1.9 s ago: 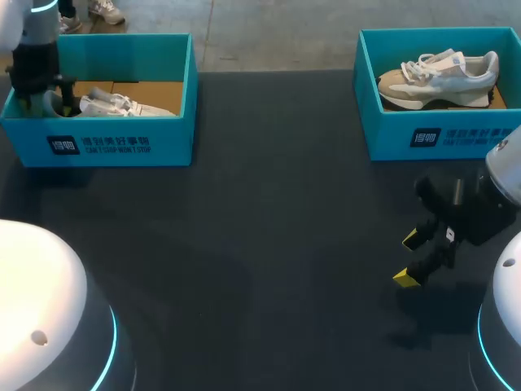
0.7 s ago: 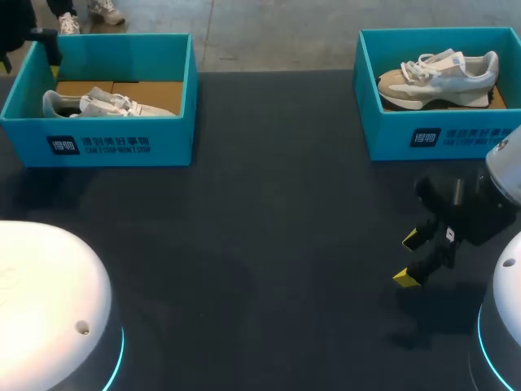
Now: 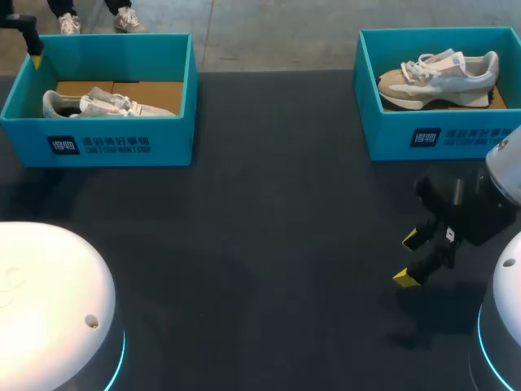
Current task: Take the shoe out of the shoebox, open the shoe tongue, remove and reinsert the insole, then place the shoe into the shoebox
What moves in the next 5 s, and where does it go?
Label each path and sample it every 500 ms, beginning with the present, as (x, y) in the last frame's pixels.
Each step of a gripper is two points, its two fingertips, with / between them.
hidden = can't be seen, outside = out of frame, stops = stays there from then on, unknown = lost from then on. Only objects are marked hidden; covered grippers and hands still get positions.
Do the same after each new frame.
robot's right gripper: (399, 282)/(407, 249) (403, 257)/(414, 226) (413, 206)/(438, 180) (448, 158)/(479, 140) (457, 140)/(489, 123) (483, 93)/outside (496, 68)/outside (487, 58)/outside (482, 59)/outside stops

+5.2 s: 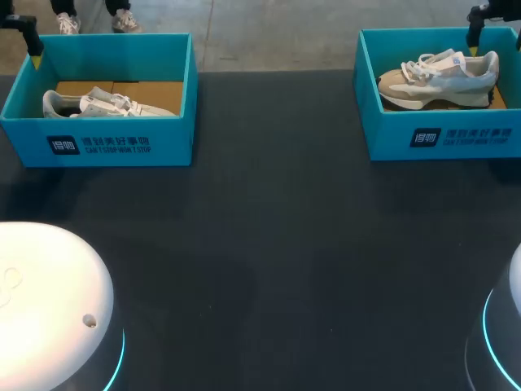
robot's right gripper: (476, 56)/(517, 50) (471, 56)/(510, 49) (473, 53)/(513, 46) (472, 60)/(510, 52) (472, 65)/(510, 56) (474, 69)/(509, 60) (478, 64)/(512, 55) (481, 68)/(509, 60) (481, 73)/(508, 65) (478, 80)/(503, 73) (478, 86)/(504, 79)

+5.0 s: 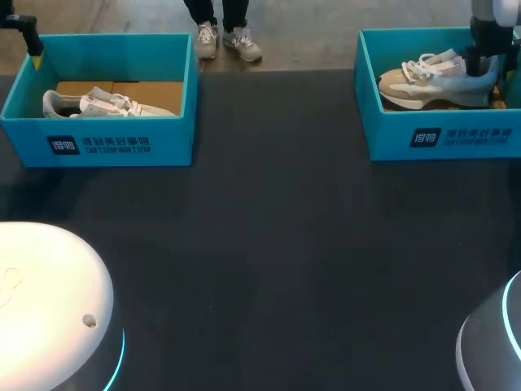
white and beige sneaker: (440, 82) (438, 82) (439, 80) (446, 70) (453, 51) (462, 29) (452, 18) (432, 42) (418, 63) (393, 97) (357, 151)
robot's right gripper: (478, 86)/(504, 79) (486, 86)/(498, 83) (489, 83)/(496, 82) (500, 69)/(507, 68) (513, 48)/(519, 46) outside outside (506, 53)/(514, 52) (500, 63)/(509, 63) (474, 96)/(483, 96) (438, 159)/(447, 159)

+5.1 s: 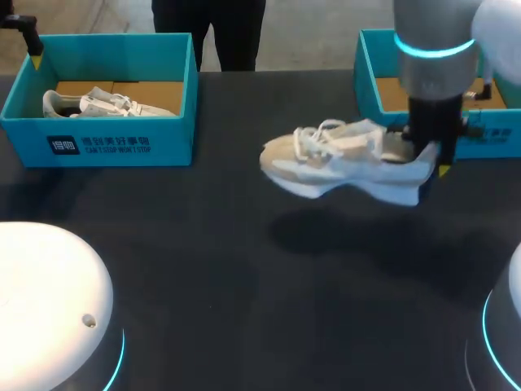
white and beige sneaker: (349, 162) (334, 175) (326, 188) (290, 239) (280, 262) (273, 275) (268, 278) (264, 286) (264, 287) (266, 288) (269, 287)
robot's right gripper: (430, 170)/(439, 171) (413, 190)/(421, 191) (411, 200)/(420, 201) (371, 246)/(379, 247) (363, 266)/(371, 267) (353, 267)/(360, 267) (346, 268)/(354, 267) (343, 276)/(351, 275) (343, 280)/(350, 279) (344, 282)/(352, 281) (329, 277)/(370, 276)

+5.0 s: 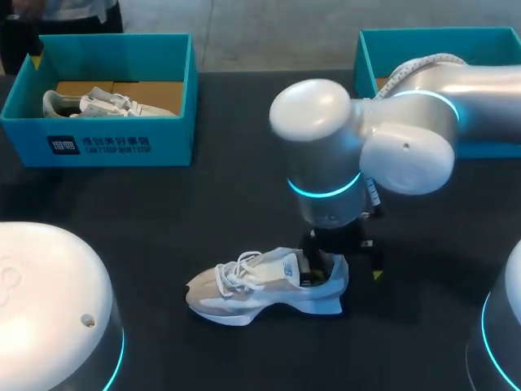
white and beige sneaker: (269, 287) (272, 285) (282, 283) stops
robot's right gripper: (329, 277)/(370, 276) (337, 262)/(385, 269) (361, 253)/(412, 258) (374, 256)/(425, 250) (380, 257)/(421, 241) (384, 254)/(415, 236) (410, 266)/(419, 238) (409, 270)/(417, 239) (436, 278)/(429, 240) (439, 285)/(434, 246) (429, 290)/(425, 251)

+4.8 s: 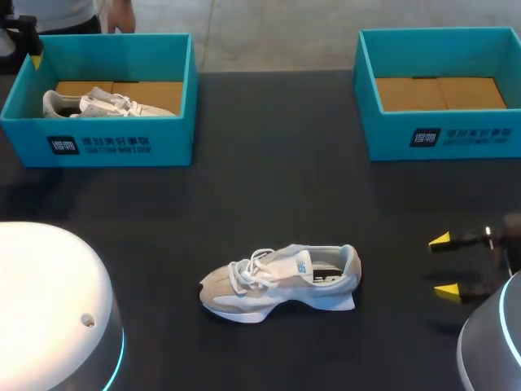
robot's right gripper: (436, 289)/(431, 250) (414, 293)/(411, 254) (393, 293)/(391, 255) (375, 293)/(373, 256) (355, 295)/(354, 258) (344, 298)/(344, 260) (341, 297)/(341, 258) (334, 298)/(333, 259) (327, 302)/(325, 263) (321, 297)/(320, 265) (321, 299)/(322, 266)

